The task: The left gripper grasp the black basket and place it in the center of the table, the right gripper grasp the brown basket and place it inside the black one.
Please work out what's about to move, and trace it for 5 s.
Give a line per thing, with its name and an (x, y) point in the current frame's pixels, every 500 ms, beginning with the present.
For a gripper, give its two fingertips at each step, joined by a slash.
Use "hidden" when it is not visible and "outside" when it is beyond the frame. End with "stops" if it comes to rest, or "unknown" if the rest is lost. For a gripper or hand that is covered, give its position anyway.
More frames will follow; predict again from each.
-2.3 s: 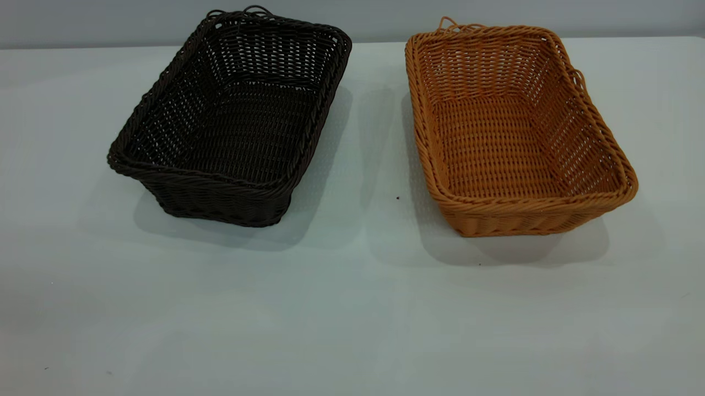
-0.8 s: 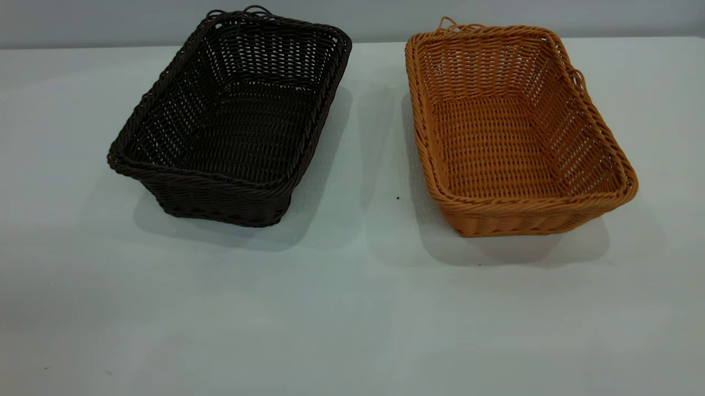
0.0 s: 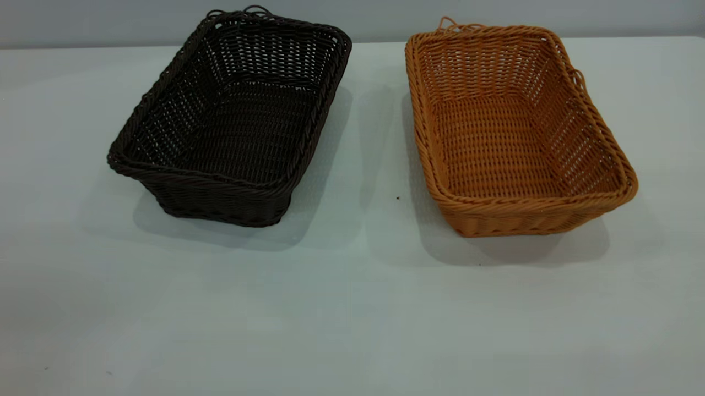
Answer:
black wicker basket: (231, 119) (231, 119) (231, 119) (231, 119) (231, 119) (231, 119) (231, 119) (231, 119) (237, 118) (265, 136) (306, 167)
brown wicker basket: (514, 130) (514, 130) (514, 130) (514, 130) (514, 130) (514, 130) (514, 130) (514, 130) (493, 123) (485, 92) (497, 47)
robot's left gripper: outside outside outside outside outside outside/(39, 3) (127, 48)/(173, 52) (138, 98)/(181, 104) (165, 136)/(181, 138) (174, 127)/(178, 129) (280, 125)/(281, 129)
robot's right gripper: outside outside (545, 74)/(573, 151) (444, 158)/(470, 219) (472, 190)/(495, 238) (495, 191)/(515, 236) (493, 191)/(515, 236) (493, 191)/(514, 236) (503, 206)/(510, 220) (571, 104)/(572, 109) outside/(587, 5)

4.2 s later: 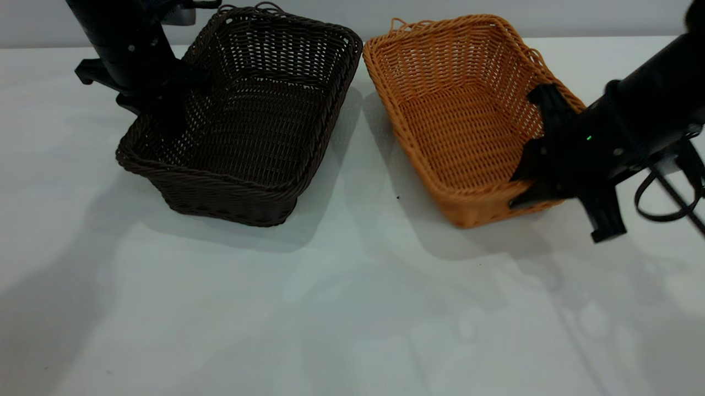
black wicker basket: (241, 117) (282, 148) (322, 180) (344, 187) (355, 183) (355, 183) (355, 183) (355, 183) (353, 183) (352, 183) (348, 178)
brown wicker basket: (478, 119) (490, 74) (502, 29) (507, 11) (511, 7) (557, 4) (383, 61) (344, 100) (350, 137) (354, 149) (353, 142)
robot's left gripper: (173, 135)/(179, 136) (200, 125)/(204, 128) (314, 135)/(314, 140) (322, 134)/(322, 140) (332, 98)/(336, 132) (227, 1)/(234, 36) outside outside outside outside outside
robot's right gripper: (507, 199)/(509, 204) (591, 11)/(593, 16) outside/(589, 2) outside/(589, 2) outside outside (516, 49)/(522, 53) (488, 135)/(495, 138) (485, 152)/(492, 155) (468, 142)/(498, 158) (476, 39)/(512, 59)

